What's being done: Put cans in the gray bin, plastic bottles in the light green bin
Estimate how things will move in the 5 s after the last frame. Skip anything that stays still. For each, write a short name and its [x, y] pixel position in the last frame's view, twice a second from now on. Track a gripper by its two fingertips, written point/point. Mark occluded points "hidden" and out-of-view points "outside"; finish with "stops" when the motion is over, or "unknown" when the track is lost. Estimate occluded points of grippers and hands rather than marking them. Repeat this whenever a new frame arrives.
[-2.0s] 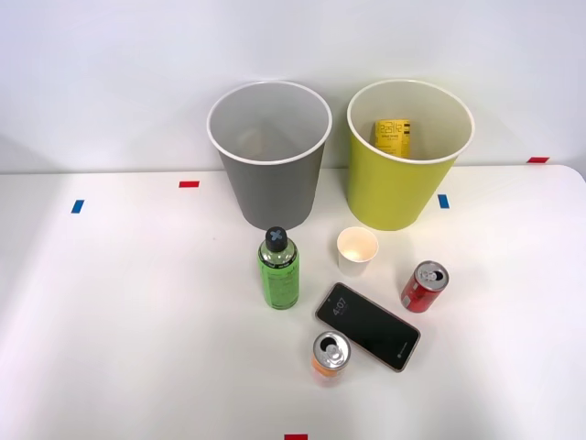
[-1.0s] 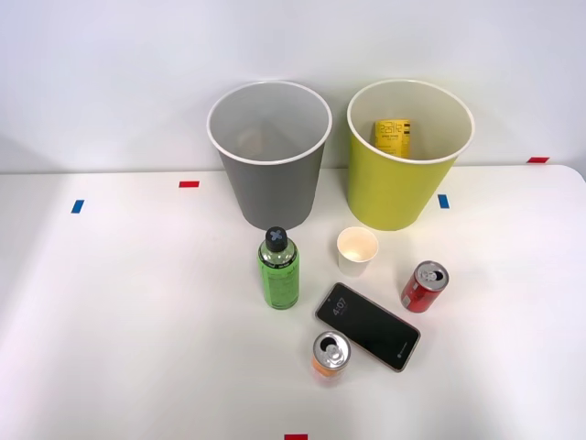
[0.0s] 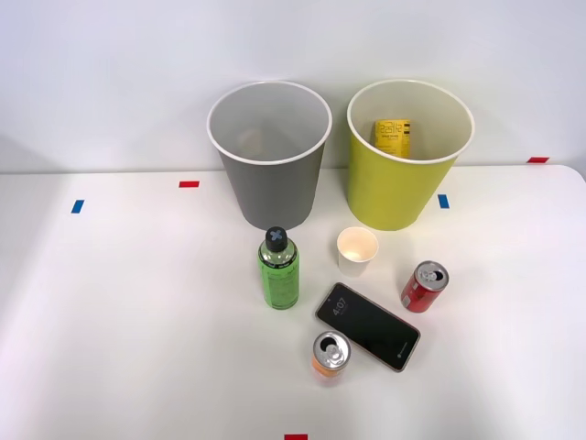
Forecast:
robot's right gripper: outside outside outside outside [431, 420]/[507, 418] [417, 358]/[484, 355] [418, 320]/[481, 315] [402, 291]/[459, 287] [402, 285]/[458, 280] [398, 284]/[454, 279] [394, 277]/[449, 271]

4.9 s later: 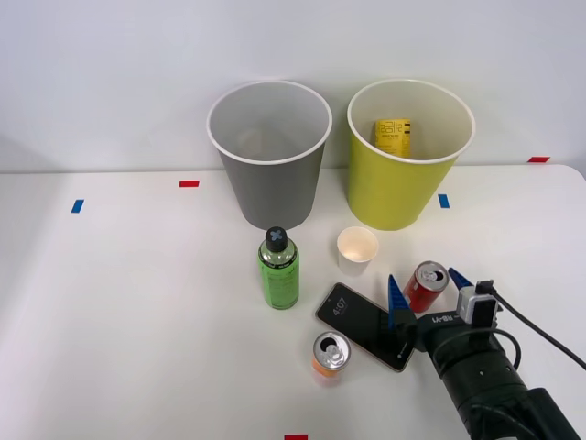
red soda can: [425, 287] [428, 287] [429, 290] [419, 281] [407, 246] [379, 165] [332, 97] [282, 62] [259, 59] [261, 145] hidden
robot's right gripper: [393, 278]/[449, 272] [404, 277]/[443, 272] [424, 274]/[425, 274] [410, 264]/[411, 264] [394, 227]/[395, 227] [363, 147]/[364, 146] [316, 69]/[317, 69] [268, 36]/[269, 35] [246, 42]/[247, 41] [226, 53]/[266, 36] [238, 67]/[293, 35]

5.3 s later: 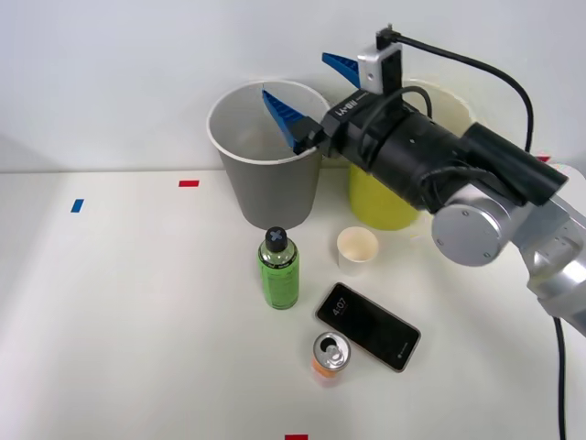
robot's right gripper: [270, 96]/[325, 62] [352, 157]/[409, 128] [443, 224]/[508, 209] [470, 259]/[544, 260] [468, 276]/[543, 276] [465, 311]/[537, 311] [464, 387]/[546, 383] outside/[521, 437] outside stops

